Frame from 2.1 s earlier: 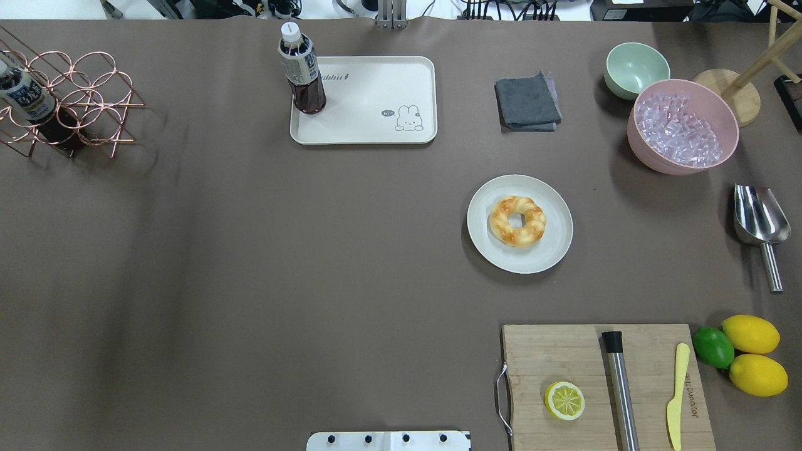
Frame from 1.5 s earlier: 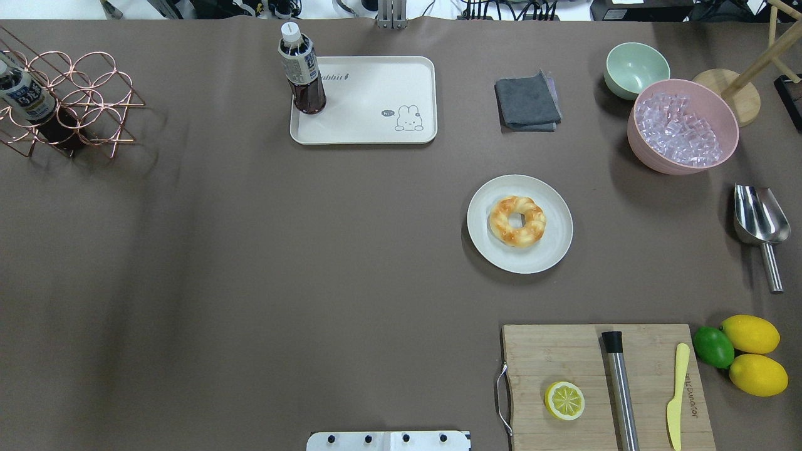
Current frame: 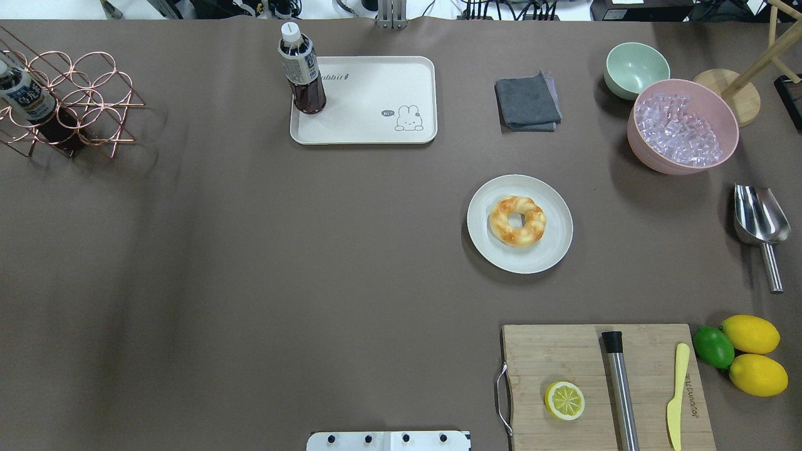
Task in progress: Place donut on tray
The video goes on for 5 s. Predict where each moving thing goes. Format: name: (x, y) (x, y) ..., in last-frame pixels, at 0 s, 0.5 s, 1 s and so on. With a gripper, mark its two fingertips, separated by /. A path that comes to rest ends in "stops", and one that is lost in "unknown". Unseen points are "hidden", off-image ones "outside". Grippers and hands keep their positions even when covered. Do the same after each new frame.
robot gripper: outside outside outside outside outside (749, 157)/(801, 167) (663, 164)/(721, 176) (598, 186)/(652, 196) (572, 204)/(618, 211) (564, 213)/(602, 219) (557, 222)/(587, 226)

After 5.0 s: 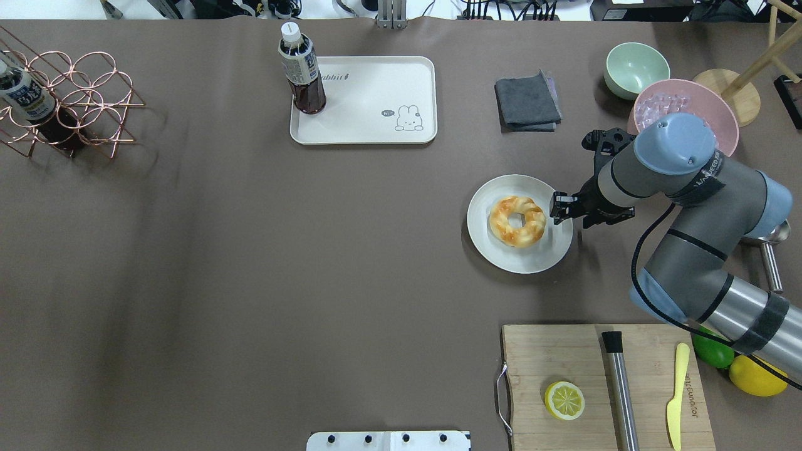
glazed donut: (518, 220) (516, 220) (514, 216) (510, 193) (496, 156) (459, 104) (428, 76) (409, 78) (391, 89) stops
round white plate: (520, 224) (518, 223) (517, 219) (513, 197) (498, 158) (460, 105) (429, 78) (409, 79) (390, 91) stops
robot gripper: (556, 223)/(585, 227) (562, 224)/(575, 226) (564, 222)/(571, 223) (562, 201)/(568, 203) (549, 165)/(556, 167) (511, 116)/(517, 118) (477, 90)/(483, 91) (455, 90)/(461, 91) (436, 100)/(441, 101) (430, 101)/(435, 102) (429, 99)/(434, 100)

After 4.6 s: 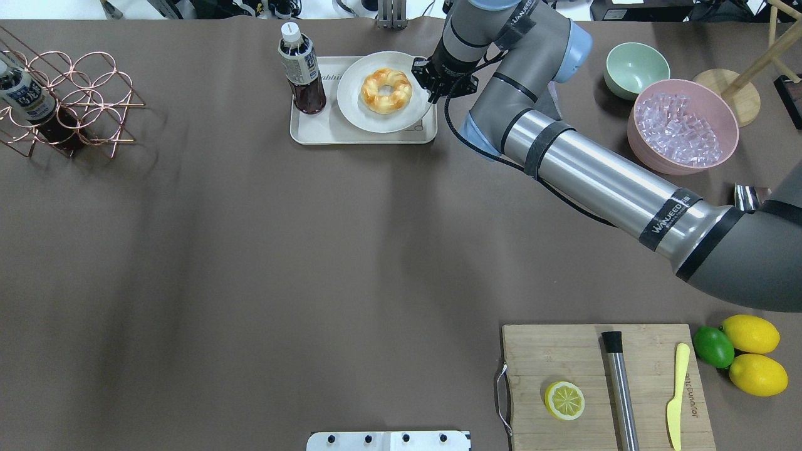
robot gripper: (430, 100)/(435, 101) (429, 98)/(434, 99) (424, 98)/(430, 99) (414, 99)/(433, 102) (419, 86)/(442, 93) (455, 83)/(485, 89) outside outside outside outside outside

